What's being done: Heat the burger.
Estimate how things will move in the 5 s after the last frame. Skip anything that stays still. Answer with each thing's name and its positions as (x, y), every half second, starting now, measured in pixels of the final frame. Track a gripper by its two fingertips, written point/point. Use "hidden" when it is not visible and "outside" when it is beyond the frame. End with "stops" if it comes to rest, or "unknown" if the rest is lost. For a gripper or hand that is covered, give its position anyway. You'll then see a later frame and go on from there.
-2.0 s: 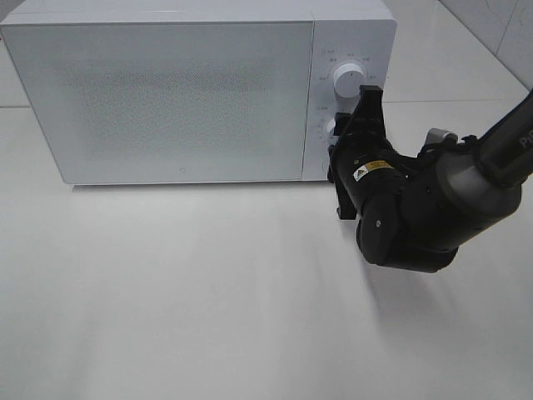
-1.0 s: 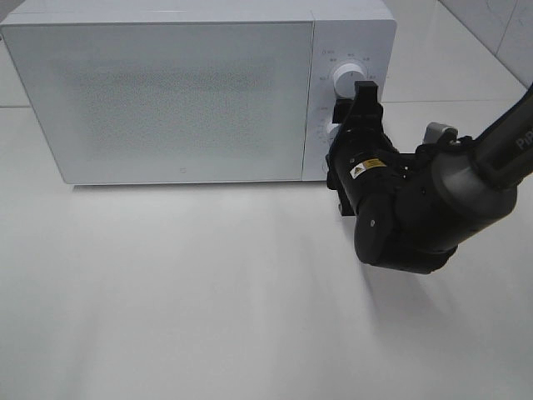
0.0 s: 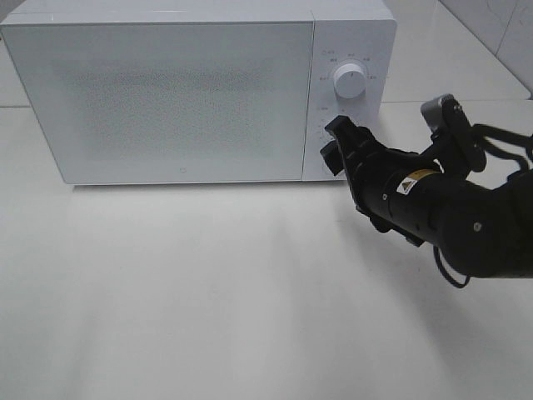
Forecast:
black robot gripper: (330, 153)/(361, 192) (332, 165)/(358, 171) (380, 242)/(403, 225) outside outside outside outside outside outside outside (501, 73)/(526, 97)

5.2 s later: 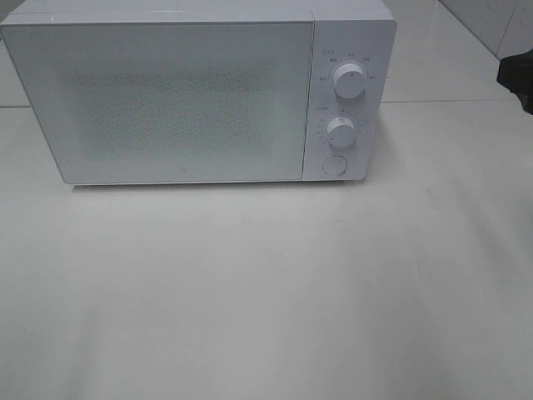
black robot gripper: (501, 73)/(526, 97) (488, 107)/(503, 111) (463, 167)/(477, 134) (405, 198)/(419, 170) (373, 195)/(381, 184) (364, 187)/(369, 188) (355, 178)/(356, 192) (366, 177)/(368, 190) (362, 193)/(363, 205) (353, 186)/(353, 198) (346, 177)/(346, 187)

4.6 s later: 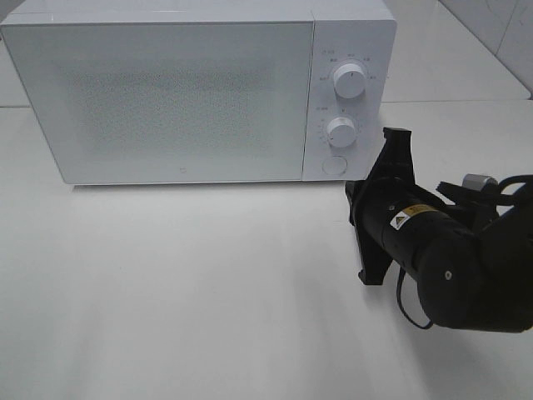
white microwave door: (169, 103) (169, 103) (169, 103) (169, 103) (169, 103) (169, 103) (135, 134) (101, 164) (67, 195) stops
black robot gripper: (351, 185)/(351, 197) (345, 174)/(345, 185) (339, 164)/(339, 173) (337, 161)/(336, 170) (335, 160)/(334, 169) (333, 158)/(332, 168) (333, 158)/(332, 167) (332, 158)/(331, 167) (331, 157)/(331, 167) (334, 168)/(334, 177) (325, 178)/(327, 185)

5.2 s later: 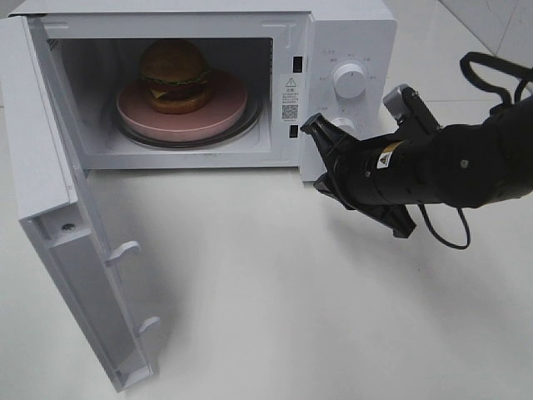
black robot gripper: (318, 182)/(321, 188) (329, 190)/(332, 198) (333, 201)/(338, 208) (342, 199)/(346, 208) (334, 170)/(334, 206) (298, 140)/(298, 191) (252, 129)/(252, 179) (224, 122)/(225, 171) (205, 116)/(205, 163) (196, 119)/(196, 167) (192, 123)/(191, 169)

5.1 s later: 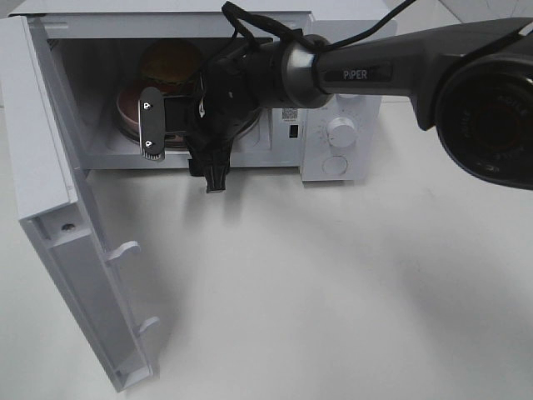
pink plate: (182, 106) (192, 109) (192, 116) (192, 123) (192, 130) (204, 140) (228, 150) (264, 162) (312, 184) (382, 192) (488, 182)
burger: (175, 77) (185, 76) (182, 84) (179, 91) (177, 99) (185, 108) (209, 113) (244, 118) (291, 134) (366, 139) (485, 134)
black robot gripper: (192, 123)/(191, 168) (195, 130)/(195, 143) (202, 133)/(203, 145) (209, 136)/(210, 148) (216, 140)/(219, 152) (236, 151)/(240, 164) (265, 162)/(268, 174) (307, 175)/(310, 189) (366, 201)/(370, 215) (441, 211)/(445, 226) (527, 201)/(527, 216)

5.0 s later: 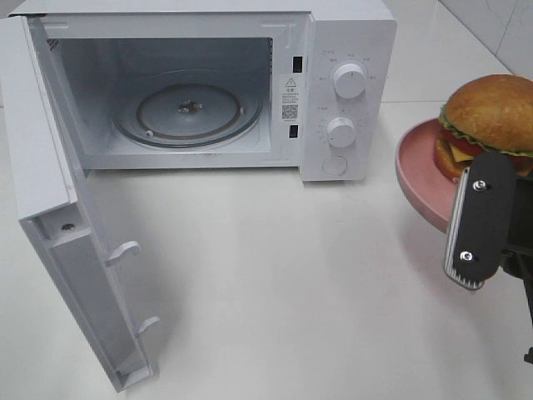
pink plate: (495, 181) (531, 202) hidden hidden hidden hidden (531, 298) stops
burger: (493, 133) (531, 157) hidden hidden hidden hidden hidden hidden hidden hidden hidden
black robot gripper: (531, 200)/(531, 215) (531, 239)/(531, 253) (531, 272)/(531, 285) (531, 281)/(531, 294) (531, 287)/(531, 299) (531, 292)/(531, 305) (531, 294)/(531, 310) (528, 287)/(531, 314) (525, 280)/(531, 318) (522, 275)/(531, 321) outside

